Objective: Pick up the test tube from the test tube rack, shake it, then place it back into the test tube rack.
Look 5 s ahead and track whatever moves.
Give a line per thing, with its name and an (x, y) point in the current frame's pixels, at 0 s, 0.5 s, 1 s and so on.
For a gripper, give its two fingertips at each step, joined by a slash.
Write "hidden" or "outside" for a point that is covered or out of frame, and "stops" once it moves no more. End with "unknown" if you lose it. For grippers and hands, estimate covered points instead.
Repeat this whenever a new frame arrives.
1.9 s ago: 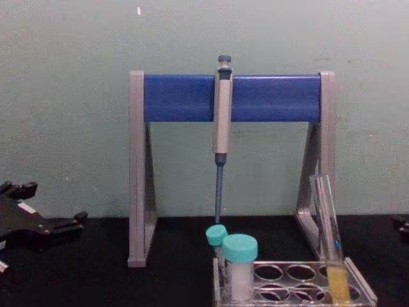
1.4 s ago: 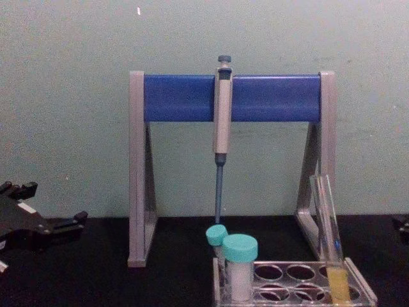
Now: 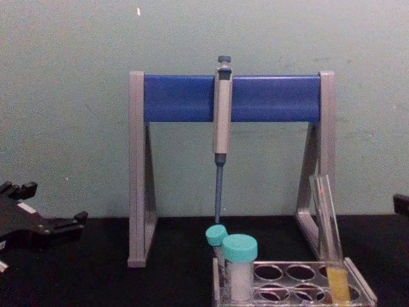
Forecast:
glass test tube with yellow liquid: (332, 248) (332, 248) (332, 248) (332, 248) (332, 248) (332, 248) (336, 248) (338, 247) (339, 246) (348, 171) (348, 136)
robot's right gripper: (398, 201)/outside (350, 210)/(388, 179) (316, 222)/(352, 196) (309, 227)/(343, 203) (308, 229)/(342, 204) (309, 227)/(340, 204) (317, 221)/(333, 210) (322, 218)/(331, 212) (323, 218)/(331, 212) (338, 146)/(347, 142) (344, 86)/(353, 84)

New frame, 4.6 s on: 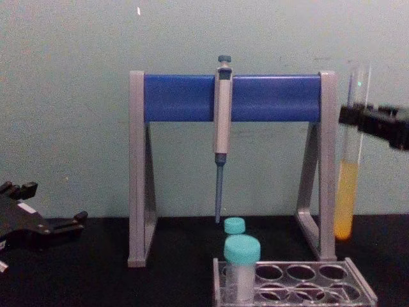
glass test tube with yellow liquid: (351, 152) (347, 131) (343, 111) (320, 109) (354, 145) (379, 131) (359, 144) (362, 157) (370, 132) (348, 126) (366, 130)
robot's right gripper: (343, 117)/(352, 114) (346, 82)/(355, 80) (339, 70)/(348, 68) (317, 65)/(325, 64) (342, 98)/(348, 94) (370, 94)/(380, 89) (347, 78)/(355, 77) (351, 114)/(358, 110) (362, 96)/(372, 91) (348, 80)/(355, 79) (365, 104)/(373, 100)

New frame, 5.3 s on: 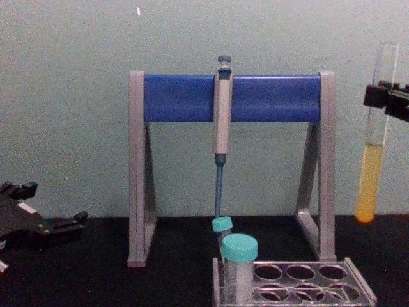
glass test tube with yellow liquid: (376, 132) (348, 127) (342, 138) (354, 136) (349, 134) (348, 139) (344, 145) (341, 158) (332, 180) (318, 198) (325, 200)
robot's right gripper: (368, 91)/(377, 87) (344, 85)/(352, 83) (336, 100)/(342, 97) (344, 96)/(352, 91) (342, 94)/(350, 89) (341, 98)/(349, 94) (338, 102)/(346, 98) (335, 117)/(342, 112) (323, 137)/(329, 133) (309, 155)/(316, 151) (315, 156)/(322, 152)

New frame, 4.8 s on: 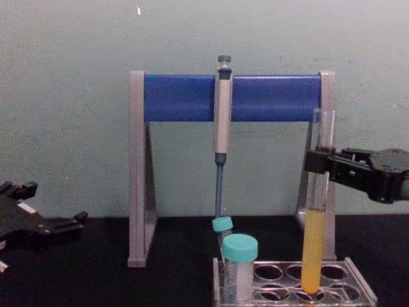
glass test tube with yellow liquid: (318, 201) (334, 200) (344, 211) (344, 229) (343, 239) (340, 245) (341, 246) (341, 247) (341, 248) (337, 248) (334, 248)
robot's right gripper: (309, 157)/(315, 153) (327, 157)/(333, 152) (333, 169)/(340, 164) (332, 190)/(339, 184) (331, 204)/(337, 199) (327, 216)/(334, 210) (328, 219)/(334, 213) (328, 219)/(334, 214) (328, 219)/(334, 214) (321, 223)/(336, 210) (316, 229)/(343, 205)

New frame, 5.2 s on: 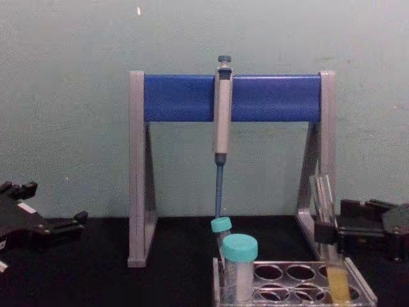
robot's right gripper: (316, 229)/(343, 205) (316, 228)/(343, 204) (333, 171)/(363, 150) (375, 130)/outside (369, 174)/outside (365, 200)/outside stops

